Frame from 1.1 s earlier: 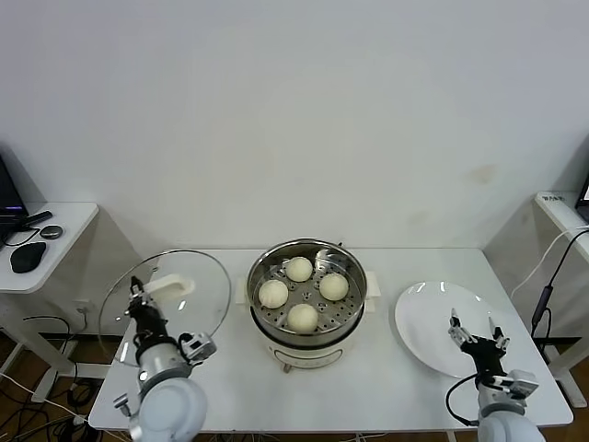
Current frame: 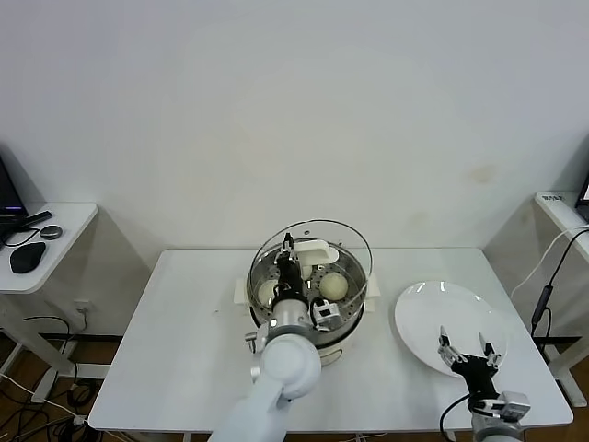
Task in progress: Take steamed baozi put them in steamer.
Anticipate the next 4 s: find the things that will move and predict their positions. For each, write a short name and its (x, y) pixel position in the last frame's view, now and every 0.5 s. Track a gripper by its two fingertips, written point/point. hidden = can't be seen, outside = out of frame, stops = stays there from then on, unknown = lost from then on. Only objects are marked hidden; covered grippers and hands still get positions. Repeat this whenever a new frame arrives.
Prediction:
glass lid with white handle: (310, 272) (309, 277) (309, 282) (307, 286) stops
robot's left gripper: (288, 234)/(290, 237) (293, 242)/(294, 246) (300, 247)/(301, 250) (295, 248)/(295, 251) (294, 253)/(295, 256) (303, 254)/(306, 267) (291, 256)/(305, 281) (219, 276)/(256, 294) (182, 332)/(224, 338)
robot's right gripper: (485, 333)/(449, 325) (483, 332)/(446, 324) (484, 333)/(447, 326) (486, 336)/(450, 328) (487, 337)/(450, 330) (487, 337)/(450, 330) (482, 339)/(445, 332) (464, 335)/(427, 334) (454, 343)/(417, 344)

